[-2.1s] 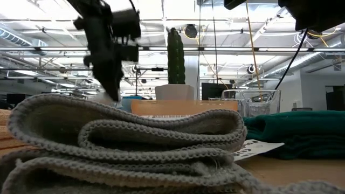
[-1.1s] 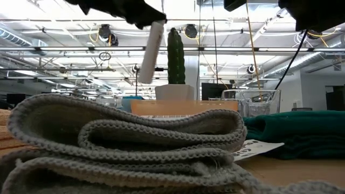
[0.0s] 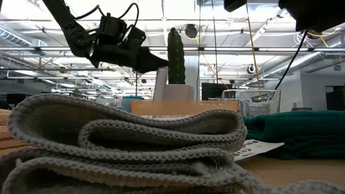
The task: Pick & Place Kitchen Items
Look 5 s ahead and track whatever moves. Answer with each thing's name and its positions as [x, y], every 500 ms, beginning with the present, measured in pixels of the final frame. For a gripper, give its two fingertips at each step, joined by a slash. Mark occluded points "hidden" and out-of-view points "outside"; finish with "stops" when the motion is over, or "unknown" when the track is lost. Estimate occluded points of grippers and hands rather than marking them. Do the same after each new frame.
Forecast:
white plastic bottle: [177, 123] [177, 123] [177, 123] [177, 123] [177, 123] [178, 123] [181, 123] [180, 123] [186, 123] [191, 122] [198, 122]
robot's left gripper: [169, 64]/[169, 63] [167, 71]/[169, 68] [165, 63]/[168, 57] [155, 29]/[155, 16] [150, 8]/outside [150, 9]/outside [150, 11]/outside [150, 14]/outside stops
robot's right gripper: outside outside outside [202, 4]/[202, 5] [192, 91]/[192, 91] [202, 112]/[202, 112] [212, 92]/[212, 92] [198, 109]/[198, 109] [235, 118]/[235, 118] [205, 101]/[205, 101] [218, 116]/[218, 116]

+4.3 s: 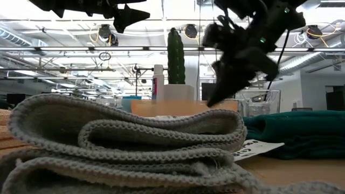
white plastic bottle: [188, 123] [195, 122] [203, 122] [205, 122] [208, 122] [208, 122] [208, 122] [210, 122] [212, 120] [212, 98] [195, 58]
robot's right gripper: [209, 96]/[209, 96] [207, 114]/[207, 114] [210, 101]/[210, 101] [214, 97]/[214, 97] [251, 120]/[251, 120] [183, 68]/[182, 71] [164, 102]/[163, 101] [171, 113]/[170, 112] [176, 119]/[175, 118] [170, 73]/[169, 74] [166, 16]/[167, 19]

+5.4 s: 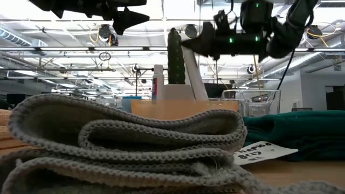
white plastic bottle: [196, 79] [192, 91] [189, 100] [189, 100] [190, 99] stops
robot's left gripper: [149, 18]/[146, 2] [149, 19]/[147, 4] [149, 20]/[147, 5] [149, 20]/[146, 6] [149, 21]/[146, 6] [149, 21]/[146, 6] [149, 21]/[146, 6] [149, 20]/[146, 5] [149, 21]/[146, 6] [148, 24]/[145, 5] [66, 9]/outside
robot's right gripper: [186, 44]/[188, 46] [181, 62]/[182, 64] [179, 63]/[181, 65] [178, 64]/[181, 66] [180, 65]/[182, 67] [186, 63]/[188, 65] [187, 62]/[191, 65] [192, 34]/[196, 41] [225, 24]/[222, 34] [246, 22]/[238, 35] [247, 18]/[240, 32]

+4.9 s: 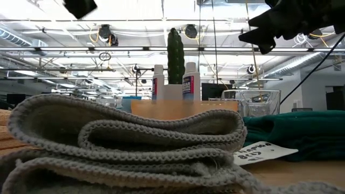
white plastic bottle: hidden hidden hidden hidden hidden hidden hidden [111, 39] [137, 55] [145, 79] [151, 96]
robot's left gripper: [88, 14]/outside outside outside outside outside outside [24, 4]/outside [102, 10]/[98, 4] [138, 34]/[137, 31] [144, 61]/[143, 59] [147, 63]/[146, 59]
robot's right gripper: [248, 21]/[240, 34] [246, 15]/[239, 28] [246, 14]/[238, 28] [245, 14]/[238, 28] [245, 12]/[238, 25] [245, 10]/[237, 23] [245, 10]/[237, 24] [244, 10]/[237, 23] [242, 16]/[235, 29] stops

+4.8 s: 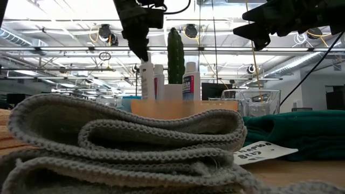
white plastic bottle: [149, 94] [154, 97] stops
robot's left gripper: [146, 64]/[146, 61] [147, 63]/[147, 59] [139, 41]/[138, 35] outside outside [88, 25]/[82, 15] [79, 35]/[71, 27] [82, 33]/[74, 22] [82, 46]/[76, 29] [73, 35]/outside [66, 89]/[31, 66]

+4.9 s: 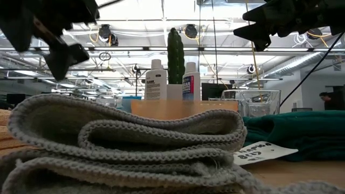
folded orange cloth: [22, 130] [22, 130] [23, 129] [24, 129] [73, 95] [115, 64] [133, 58] [134, 60] [136, 61] [137, 60] [159, 42]
robot's left gripper: [62, 80]/[25, 53] [60, 125]/[25, 113] [38, 140]/outside [38, 136]/[36, 136] [93, 67]/[92, 67] [119, 29]/[118, 29] [129, 27]/[128, 27] [128, 27]/[127, 27] [127, 27]/[127, 27] [134, 20]/[133, 19] outside
robot's right gripper: [242, 16]/[235, 29] [242, 16]/[235, 29] [242, 16]/[235, 29] [242, 16]/[235, 29] [241, 12]/[234, 26] outside/[217, 10] outside/[175, 1] [150, 5]/[153, 24] [147, 20]/[150, 33] [149, 24]/[149, 25] [168, 9]/[168, 9]

